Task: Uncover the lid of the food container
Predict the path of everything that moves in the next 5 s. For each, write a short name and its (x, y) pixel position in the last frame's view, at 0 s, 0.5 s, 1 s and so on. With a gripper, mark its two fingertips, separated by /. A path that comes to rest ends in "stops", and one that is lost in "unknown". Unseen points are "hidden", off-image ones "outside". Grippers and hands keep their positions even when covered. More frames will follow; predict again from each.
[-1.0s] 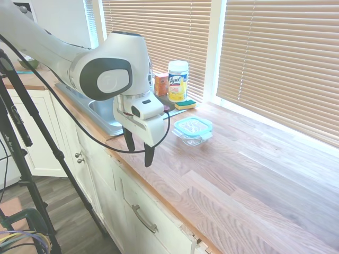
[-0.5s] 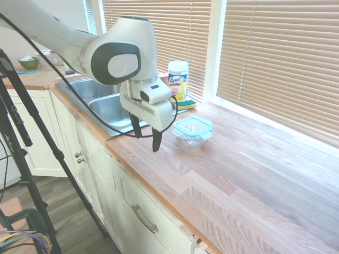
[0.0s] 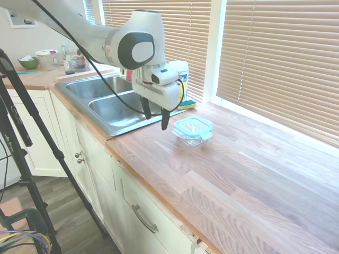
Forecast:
gripper: (165, 128)/(150, 119) (164, 112)/(150, 109) (175, 106)/(165, 107) (185, 110)/(177, 113) (185, 115)/(176, 120) (186, 116)/(177, 122) (186, 117)/(177, 124) (186, 119)/(177, 126) (187, 120)/(179, 125) (185, 120)/(181, 122) (182, 117)/(182, 118)

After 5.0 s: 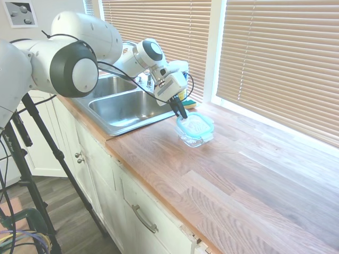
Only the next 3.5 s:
clear lid with blue rim: (195, 125) (196, 120) (209, 120) (219, 133) (222, 148) (214, 160) (212, 162) (211, 164)
gripper: (182, 117)/(182, 118) (189, 108)/(189, 108) (208, 105)/(208, 105) (219, 120)/(219, 120) (224, 146)/(224, 146) (218, 168)/(218, 168) (219, 164)/(219, 164) (221, 152)/(214, 146)

